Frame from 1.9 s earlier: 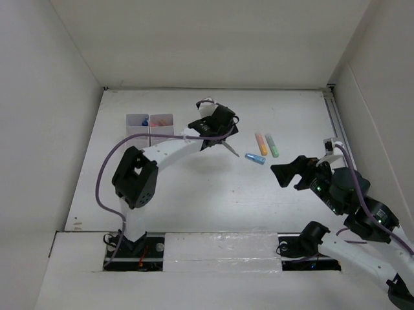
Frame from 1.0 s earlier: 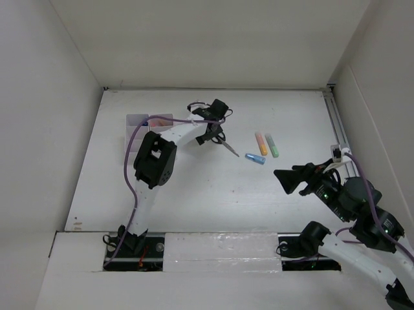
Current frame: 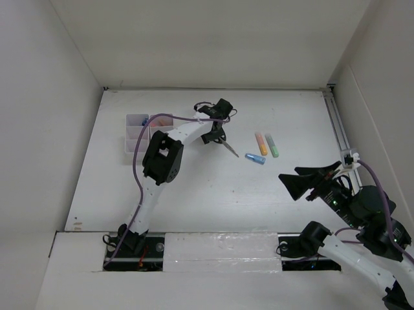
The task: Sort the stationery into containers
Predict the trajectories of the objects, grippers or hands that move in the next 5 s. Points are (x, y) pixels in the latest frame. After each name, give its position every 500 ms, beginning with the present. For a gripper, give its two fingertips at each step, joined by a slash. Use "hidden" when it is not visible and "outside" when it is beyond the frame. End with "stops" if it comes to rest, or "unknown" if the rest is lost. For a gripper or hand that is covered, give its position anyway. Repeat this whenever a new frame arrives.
black-handled scissors: (225, 144) (225, 144) (225, 141) (216, 116) hidden hidden hidden hidden hidden hidden hidden
robot's left gripper: (208, 142)/(215, 138) (213, 140)/(214, 140) (213, 132)/(214, 131) (180, 104)/(182, 103) (144, 113)/(145, 112) (126, 116)/(127, 115) (136, 126)/(137, 125) (137, 131)/(138, 130) (131, 114)/(132, 113) (134, 119)/(135, 118) (135, 125)/(136, 124)
robot's right gripper: (280, 174)/(295, 168) (282, 175)/(296, 168) (282, 175)/(297, 168) (282, 172)/(298, 166) (276, 170)/(292, 164) (275, 171)/(292, 165) (274, 172)/(291, 165) (273, 172)/(289, 165) stops

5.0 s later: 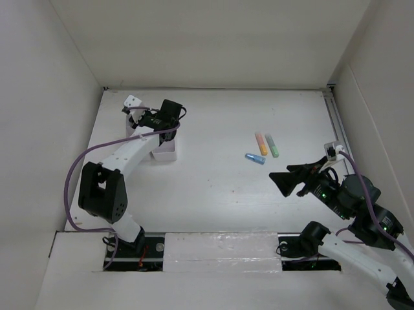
robot's left gripper: (135, 125)/(136, 124) (139, 126)/(140, 125) (143, 133)/(144, 132) (141, 129)/(144, 126) (140, 132)/(157, 111) (192, 126)/(215, 115) (234, 151)/(257, 144) (244, 164)/(261, 150) (240, 165)/(254, 152) (248, 162)/(256, 154) (252, 158)/(254, 157)
robot's right gripper: (270, 173)/(287, 166) (270, 173)/(287, 166) (269, 173)/(286, 167) (267, 173)/(284, 166) (265, 169)/(284, 165) (289, 153)/(310, 162) (318, 153)/(334, 165) (315, 155)/(330, 163) (331, 163)/(341, 168) (318, 164)/(331, 167) (328, 169)/(339, 171)

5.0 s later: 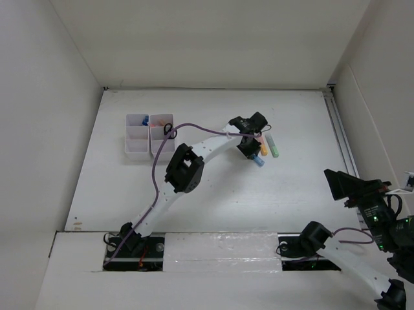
short blue tube: (256, 159) (256, 158) (254, 156) (248, 155) (249, 155) (251, 155) (253, 154) (254, 154) (254, 157) (254, 160) (254, 161)
robot's left gripper: (252, 159)/(254, 157) (252, 157)/(254, 156) (251, 154)/(253, 153) (246, 152)/(248, 151) (250, 152)/(251, 151) (252, 151)/(254, 150) (252, 151)/(254, 150) (254, 151)/(256, 150) (254, 153)/(256, 153) (254, 154)/(256, 154) (254, 157)/(257, 157)
robot's right gripper: (327, 169)/(339, 171) (333, 172)/(344, 173) (335, 172)/(346, 173) (334, 172)/(346, 173) (330, 171)/(342, 172) stops

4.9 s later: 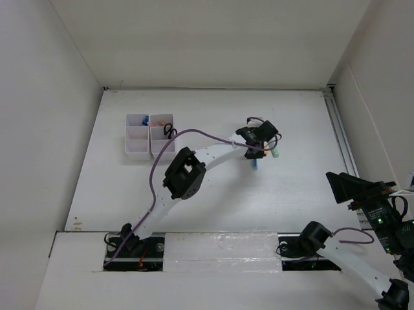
robot's left gripper: (254, 157)/(256, 157) (255, 159)/(257, 159) (233, 146)/(236, 146) (148, 116)/(150, 114) (131, 134)/(132, 132) (128, 142)/(129, 140) (129, 143)/(130, 141) (131, 144)/(132, 142) (128, 146)/(135, 134) (125, 133)/(139, 111) (151, 144)/(171, 129)
robot's right gripper: (329, 171)/(342, 172) (329, 171)/(342, 172) (328, 171)/(341, 172) (315, 168)/(330, 169) (302, 168)/(319, 167) (300, 169)/(316, 167) (298, 170)/(315, 168) (297, 170)/(314, 167) (294, 169)/(311, 167) (261, 153)/(284, 154) (274, 132)/(293, 139)

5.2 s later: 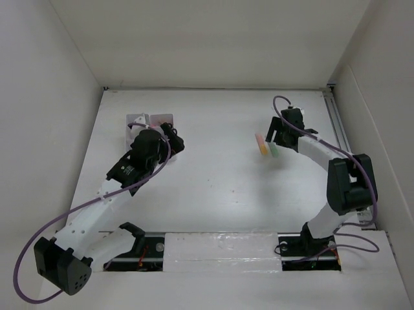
green highlighter: (272, 145) (272, 145) (272, 145) (272, 145) (265, 144) (247, 139) (225, 150) (214, 149) (193, 146) (165, 140) hidden
robot's left gripper: (161, 151)/(182, 140) (164, 148)/(185, 138) (165, 148)/(186, 138) (164, 148)/(186, 139) (165, 147)/(186, 138) (198, 135)/(215, 133) (208, 132)/(222, 133) (212, 136)/(217, 136) (198, 128)/(200, 127) (149, 131)/(151, 128) (144, 132)/(146, 129)
robot's right gripper: (270, 138)/(288, 143) (271, 141)/(286, 145) (272, 149)/(287, 152) (270, 151)/(282, 152) (272, 151)/(277, 151) (249, 142)/(253, 141) (223, 157)/(228, 156) (212, 155)/(217, 153) (204, 159)/(223, 150) (221, 161)/(240, 153) (225, 166)/(244, 157)

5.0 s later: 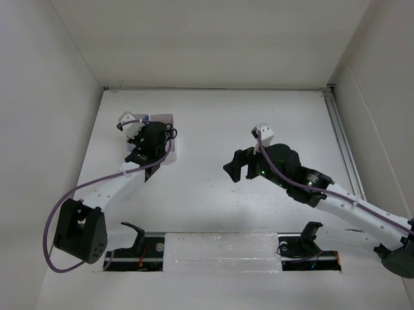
orange highlighter: hidden (261, 143) (261, 143) (261, 143) (261, 143) (261, 143) (262, 143) (261, 143) (245, 143) (225, 142) (209, 142)
robot's left gripper: (143, 132)/(145, 130) (145, 132)/(147, 130) (147, 134)/(149, 132) (142, 137)/(156, 122) (147, 131)/(165, 116) (152, 138)/(170, 125) (151, 138)/(169, 125) (153, 136)/(171, 122) (181, 136)/(199, 127) (205, 131)/(218, 125) (208, 133)/(213, 130)
robot's right gripper: (224, 166)/(244, 157) (230, 167)/(249, 157) (231, 169)/(249, 158) (232, 165)/(252, 156) (243, 145)/(263, 145) (252, 142)/(269, 143) (259, 149)/(270, 149) (264, 150)/(265, 150) (244, 146)/(249, 146) (225, 148)/(229, 147) (208, 151)/(212, 149)

